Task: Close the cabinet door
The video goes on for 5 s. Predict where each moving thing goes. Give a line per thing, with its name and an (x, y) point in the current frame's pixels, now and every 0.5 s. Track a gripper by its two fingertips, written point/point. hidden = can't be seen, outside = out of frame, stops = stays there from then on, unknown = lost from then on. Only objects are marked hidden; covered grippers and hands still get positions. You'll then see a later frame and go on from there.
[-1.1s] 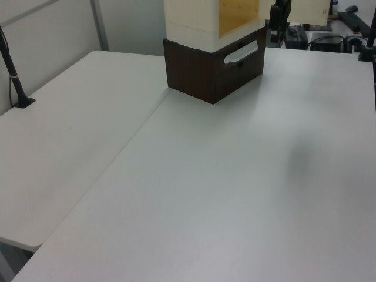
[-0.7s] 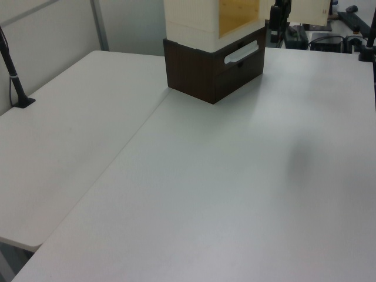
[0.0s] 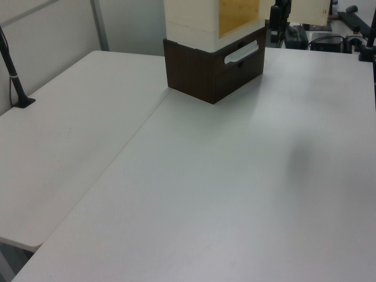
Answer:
cream cabinet door: (295, 8) (295, 8) (295, 8) (295, 8) (295, 8) (295, 8) (295, 8) (295, 8) (295, 9) (289, 11) (264, 16)
gripper: (283, 31)/(275, 42) (285, 26)/(277, 37) (296, 10)/(292, 19) outside outside outside outside outside outside outside (275, 4)/(275, 4)

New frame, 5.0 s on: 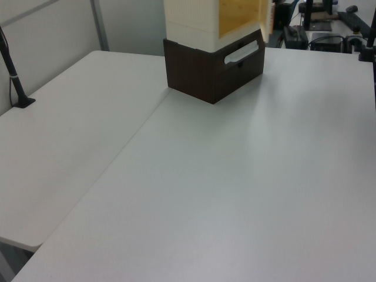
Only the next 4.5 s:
cream cabinet door: (266, 16) (250, 16) (242, 15) stops
gripper: (278, 4)/(278, 4) (252, 0)/(252, 0) (244, 4)/(244, 4) (242, 4)/(242, 3) (249, 14)/(249, 14) (279, 19)/(279, 19) (297, 14)/(297, 14) (286, 29)/(286, 29) (282, 31)/(281, 32) (285, 23)/(280, 31)

